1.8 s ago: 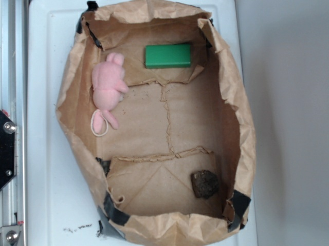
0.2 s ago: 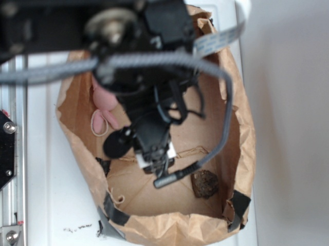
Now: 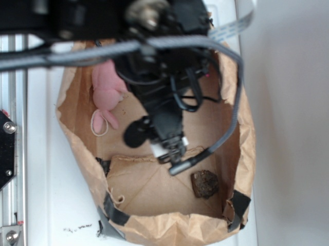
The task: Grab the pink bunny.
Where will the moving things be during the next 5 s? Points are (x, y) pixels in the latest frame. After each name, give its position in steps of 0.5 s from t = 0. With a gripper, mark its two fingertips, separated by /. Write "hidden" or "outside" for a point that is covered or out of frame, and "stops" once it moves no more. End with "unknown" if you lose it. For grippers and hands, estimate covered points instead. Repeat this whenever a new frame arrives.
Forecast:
pink plush bunny: (108, 91) (108, 91) (108, 91) (108, 91) (108, 91) (108, 91) (108, 91) (108, 88) (110, 85) (106, 98) (103, 105)
robot's right gripper: (164, 70)/(185, 126) (160, 62)/(196, 106) (159, 60)/(198, 100) (149, 56)/(190, 85) (142, 44)/(184, 72) (134, 36)/(174, 65) (126, 42)/(164, 71) (127, 42)/(164, 72) (126, 54)/(159, 82) (124, 63)/(147, 84) (124, 57)/(139, 70)

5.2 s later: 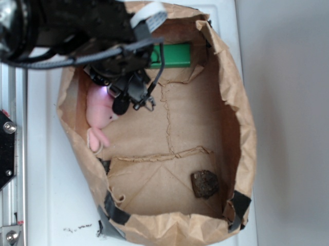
pink plush bunny: (101, 107) (107, 109) stops
robot's right gripper: (128, 53)/(141, 65) (147, 50)/(158, 60) (160, 65)/(171, 78) (154, 72)/(165, 86) (144, 61)/(162, 95) (143, 47)/(164, 93) (139, 37)/(159, 83) (136, 52)/(157, 94) (126, 67)/(144, 107) (129, 74)/(146, 108) (128, 75)/(145, 106)

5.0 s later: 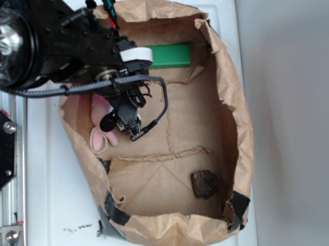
pink plush bunny: (107, 108) (117, 109) (123, 110) stops
robot's right gripper: (128, 75)/(145, 106) (140, 65)/(157, 94) (170, 89)/(178, 105) (177, 82)/(189, 106) (160, 55)/(183, 98) (154, 56)/(181, 97) (147, 61)/(162, 105) (152, 60)/(162, 107) (162, 76)/(146, 120) (162, 77)/(139, 119) (164, 88)/(145, 128)

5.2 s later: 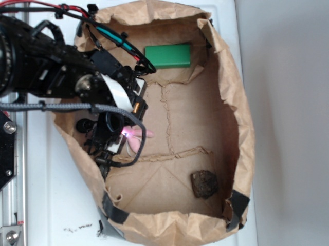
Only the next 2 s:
pink plush bunny: (122, 110) (127, 108) (131, 105) (144, 101) (158, 96)
robot's right gripper: (165, 91)/(147, 130) (166, 95)/(151, 128) (174, 90)/(164, 127) (187, 95)/(182, 141) (198, 74)/(197, 123)

